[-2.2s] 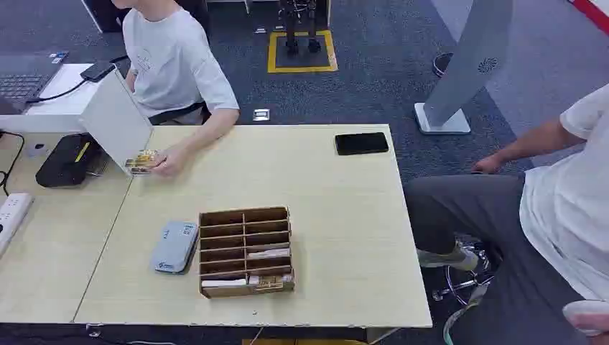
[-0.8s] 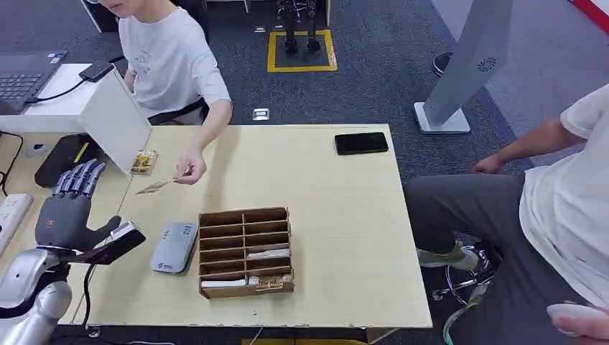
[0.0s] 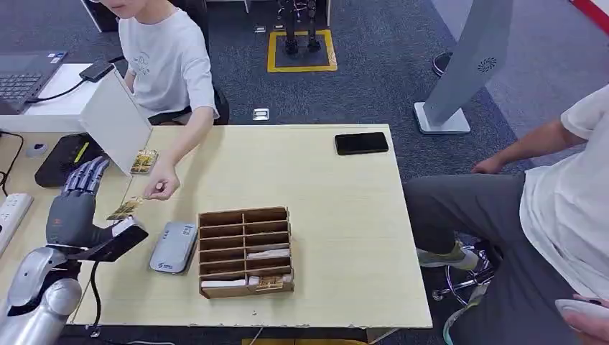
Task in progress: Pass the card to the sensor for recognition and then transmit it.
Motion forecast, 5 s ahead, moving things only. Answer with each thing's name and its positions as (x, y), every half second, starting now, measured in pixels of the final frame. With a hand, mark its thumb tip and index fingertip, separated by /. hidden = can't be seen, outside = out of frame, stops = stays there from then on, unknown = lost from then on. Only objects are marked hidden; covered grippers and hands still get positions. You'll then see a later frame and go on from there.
yellow picture card: (126, 208) (129, 204) (128, 202) (137, 208) (145, 213) (137, 227) (141, 245) (152, 253) stops
yellow picture card: (144, 162) (144, 162) (144, 162) (144, 162) (144, 162) (144, 162) (149, 159) (210, 234) (218, 273) stops
white handheld device: (584, 314) (593, 314) (601, 313) (589, 327) (577, 341) hidden (574, 333) (559, 332) (552, 334) (546, 336) (540, 339)
robot hand: (124, 223)/(107, 160) (123, 214)/(113, 172) (122, 200)/(122, 191) (128, 205)/(125, 195) (134, 210)/(128, 200) (129, 219)/(126, 214) (133, 242)/(128, 234) (145, 248)/(140, 241) stops
card handler's right-side hand: (147, 192)/(144, 197) (152, 188)/(149, 195) (153, 186)/(151, 194) (182, 196)/(185, 204) (211, 207)/(218, 213) (141, 157)/(138, 166) (149, 145)/(154, 156) (203, 225)/(207, 232) (208, 269)/(212, 280) (217, 265)/(226, 275) (226, 261)/(239, 271)
card handler's left-side hand: outside outside outside outside outside outside outside (149, 114)/(144, 117) (173, 116)/(167, 121) stops
bystander's right-side hand: (575, 298)/(563, 315) (590, 299)/(576, 318) (604, 301)/(588, 321) (595, 321)/(591, 333) (585, 340)/(595, 344) outside (580, 326)/(554, 341) (558, 321)/(561, 343) (549, 323)/(530, 340) (541, 327)/(536, 342) (533, 331)/(541, 344)

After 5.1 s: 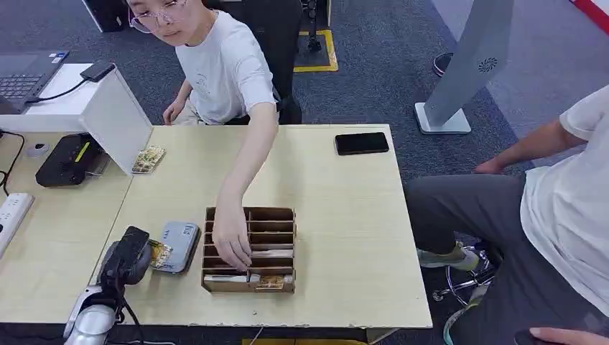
yellow picture card: (153, 252) (160, 253) (158, 245) (122, 200) (115, 177) (116, 159) (131, 144) (153, 131) (152, 115) (151, 103) (146, 101)
yellow picture card: (270, 282) (269, 275) (269, 270) stops
yellow picture card: (148, 159) (148, 159) (148, 159) (147, 159) (175, 159) (210, 159) (231, 179) (228, 214) (223, 223) stops
white handheld device: (539, 339) (569, 335) (590, 324) (571, 285) (563, 278) (557, 279) (554, 280) hidden hidden hidden hidden
robot hand: (149, 248)/(143, 243) (155, 248)/(150, 243) (152, 240)/(147, 235) (113, 200)/(105, 196) (103, 179)/(93, 172) (102, 164)/(90, 151) (118, 159)/(86, 132) (152, 197)/(98, 143) (177, 262)/(142, 200) (209, 294)/(200, 244) (226, 305)/(234, 259)
card handler's right-side hand: (227, 260)/(242, 270) (236, 261)/(246, 269) (231, 246)/(236, 253) (165, 168)/(163, 176) (181, 153)/(178, 160) (217, 153)/(215, 160) (234, 176)/(238, 182) (226, 217)/(239, 222) (226, 202)/(234, 206) (222, 151)/(224, 158) (223, 138)/(225, 147)
card handler's left-side hand: (173, 118)/(167, 123) (173, 118)/(167, 123) (173, 118)/(167, 123) (172, 119)/(167, 123) (160, 130)/(157, 136) (145, 143)/(146, 153) (145, 144)/(145, 156) (156, 128)/(151, 137) (156, 112)/(151, 120) (157, 101)/(153, 108) (150, 98)/(147, 106)
bystander's right-side hand: (531, 332)/(542, 344) outside outside (559, 260)/(535, 282) (554, 260)/(531, 283) (548, 261)/(526, 285) (544, 261)/(523, 286) outside outside (574, 237)/(578, 257) (549, 237)/(556, 256)

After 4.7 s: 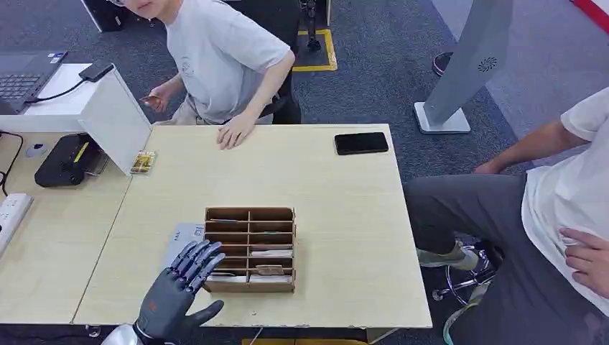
yellow picture card: (222, 274) (222, 274) (222, 274) (222, 272) (222, 270) (222, 270) hidden hidden (170, 198) (152, 171) (122, 125)
yellow picture card: (144, 162) (144, 162) (144, 162) (144, 162) (144, 162) (144, 162) (144, 162) (144, 162) (144, 162) (149, 163) (159, 165)
robot hand: (222, 304)/(224, 255) (229, 306)/(241, 261) (226, 286)/(239, 242) (226, 285)/(237, 240) (226, 283)/(236, 237) (224, 278)/(231, 246) (221, 270)/(226, 262) (208, 251)/(214, 244) (176, 201)/(185, 196) (146, 158)/(154, 151) (116, 119)/(121, 107)
card handler's right-side hand: (219, 138)/(221, 147) (226, 137)/(228, 147) (197, 125)/(203, 132) (174, 107)/(176, 114) (151, 89)/(150, 97) (148, 94)/(146, 104) (153, 100)/(149, 111) (149, 107)/(147, 118) (142, 135)/(145, 148) (132, 136)/(136, 148) (121, 118)/(122, 129)
card handler's left-side hand: (152, 97)/(149, 104) (148, 99)/(145, 107) outside outside (146, 76)/(142, 85) (147, 87)/(143, 97) (149, 98)/(145, 109) (148, 98)/(143, 109) (149, 102)/(143, 109) stops
bystander's right-side hand: (561, 232)/(565, 251) (541, 241)/(549, 260) (537, 245)/(545, 264) (537, 249)/(545, 267) (537, 253)/(545, 271) (538, 255)/(545, 272) (544, 254)/(551, 270) (553, 252)/(559, 269) outside outside outside

